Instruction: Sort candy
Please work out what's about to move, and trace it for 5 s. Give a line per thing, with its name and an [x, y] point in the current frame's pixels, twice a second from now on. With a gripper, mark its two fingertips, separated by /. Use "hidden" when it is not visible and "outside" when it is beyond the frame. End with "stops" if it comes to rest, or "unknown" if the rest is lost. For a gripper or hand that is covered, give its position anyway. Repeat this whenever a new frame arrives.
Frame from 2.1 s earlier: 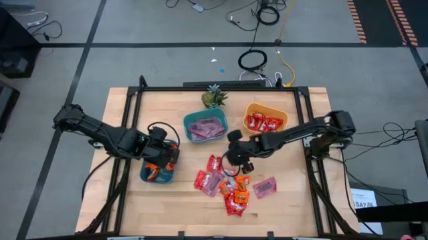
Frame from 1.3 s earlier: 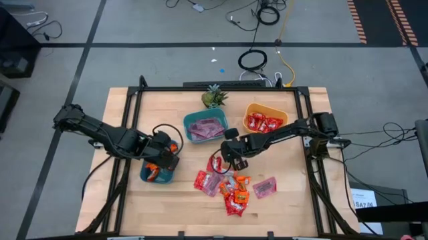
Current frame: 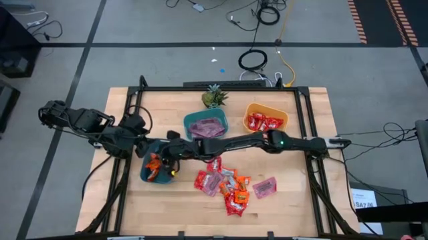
robot's left gripper: [150, 132]/[155, 140] [151, 132]/[155, 140] [151, 132]/[156, 140] [159, 133]/[164, 141] [165, 138]/[172, 145] stops
robot's right gripper: [154, 157]/[155, 152] [164, 152]/[166, 145] [188, 158]/[190, 150] [197, 164]/[198, 157] [220, 164]/[221, 158] [237, 159]/[239, 154] [234, 161]/[236, 155] [229, 152]/[235, 141] [218, 156]/[225, 147] [212, 166]/[216, 155] [213, 162]/[216, 155]

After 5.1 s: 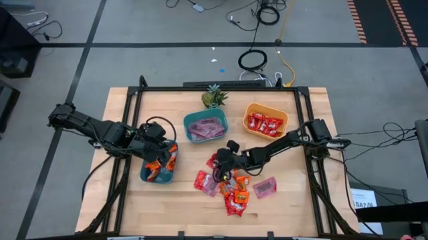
red candy packet: [215, 162] [216, 155] [248, 121] [255, 116] [256, 116] [253, 121] stops
robot's left gripper: [167, 139]/[173, 147] [167, 139]/[173, 147] [167, 139]/[173, 147] [167, 139]/[173, 147] [167, 139]/[173, 147] [167, 139]/[173, 147] [167, 139]/[173, 147] [167, 139]/[173, 147] [171, 138]/[176, 147] [190, 139]/[193, 150] [194, 142]/[198, 152]
robot's right gripper: [213, 161]/[215, 156] [216, 150]/[216, 150] [249, 118]/[249, 117] [261, 109]/[261, 109] [260, 111]/[261, 111] [259, 111]/[263, 109] [258, 112]/[264, 109] [255, 120]/[260, 116] [261, 127]/[265, 124] [265, 138]/[269, 135] [268, 149]/[272, 146]

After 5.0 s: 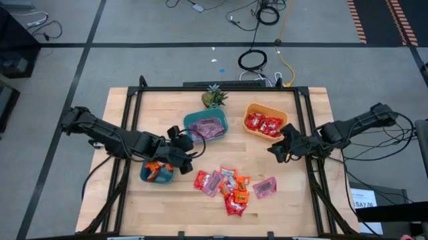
purple candy packet: [213, 183] [213, 183] [213, 183] [213, 183] [213, 182] [210, 171] [206, 148] [203, 125] [204, 124] stops
robot's left gripper: [194, 142]/[198, 152] [204, 147]/[208, 157] [213, 164]/[216, 173] [214, 170]/[217, 179] [216, 177]/[216, 178] [217, 169]/[217, 169] [215, 147]/[215, 147] [208, 120]/[209, 120] [203, 106]/[204, 107] [203, 105]/[203, 106] [199, 103]/[203, 109]
robot's right gripper: [268, 149]/[272, 146] [267, 161]/[271, 157] [266, 172]/[271, 167] [268, 176]/[272, 171] [268, 176]/[272, 171] [267, 180]/[271, 174] [270, 186]/[272, 179] stops

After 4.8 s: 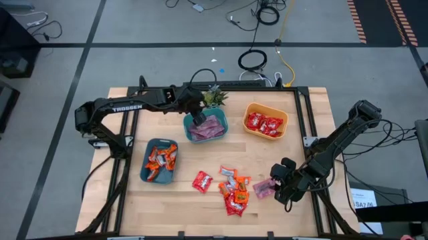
purple candy packet: [265, 188] [265, 188] [265, 188] [265, 188] [265, 188] [265, 188] [261, 191] [263, 185] [245, 158] [220, 129] [209, 125]
robot's left gripper: [200, 105]/[203, 109] [200, 105]/[204, 111] [202, 119]/[205, 125] [203, 134]/[207, 140] [202, 154]/[205, 160] [200, 167]/[201, 175] [200, 168]/[200, 176] [192, 166]/[191, 174] [193, 162]/[192, 170] stops
robot's right gripper: [269, 187]/[271, 180] [269, 187]/[271, 180] [267, 191]/[268, 183] [265, 187]/[265, 179] [266, 186]/[266, 178] [266, 189]/[265, 180] [264, 192]/[263, 185] [266, 187]/[266, 186] [247, 156]/[247, 155] [219, 127]/[219, 127] [214, 121]/[214, 121]

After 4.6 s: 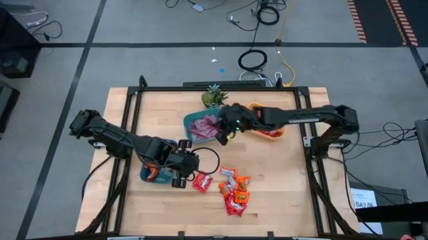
robot's left gripper: [195, 163]/[193, 170] [195, 163]/[194, 171] [194, 164]/[193, 172] [197, 164]/[196, 172] [200, 165]/[200, 173] [201, 164]/[202, 172] [204, 155]/[207, 168] [220, 159]/[221, 173] [226, 162]/[227, 175] [225, 164]/[225, 176] [225, 168]/[225, 173]
robot's right gripper: [215, 124]/[215, 124] [214, 121]/[214, 121] [212, 123]/[215, 119] [221, 128]/[225, 123] [239, 148]/[242, 143] [251, 170]/[255, 165] [258, 180]/[262, 175] [266, 191]/[269, 185] [270, 195]/[272, 188] stops

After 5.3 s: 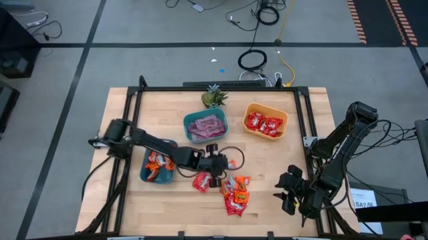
orange and white candy: [228, 165] [213, 147] [177, 151] [167, 156] [160, 163] [162, 169] stops
robot's left gripper: [225, 164]/[226, 168] [210, 149]/[212, 153] [175, 154]/[178, 157] [158, 160]/[161, 163] [151, 163]/[155, 168] [150, 163]/[157, 169] [155, 168]/[160, 176] [168, 172]/[168, 182] [170, 172]/[170, 182] stops
robot's right gripper: [273, 194]/[275, 187] [272, 192]/[274, 185] [272, 192]/[274, 185] [270, 191]/[274, 185] [270, 190]/[274, 185] [270, 190]/[274, 185] [271, 190]/[274, 185] [271, 190]/[273, 184] [260, 180]/[263, 174] [246, 179]/[248, 173] [241, 183]/[242, 177]

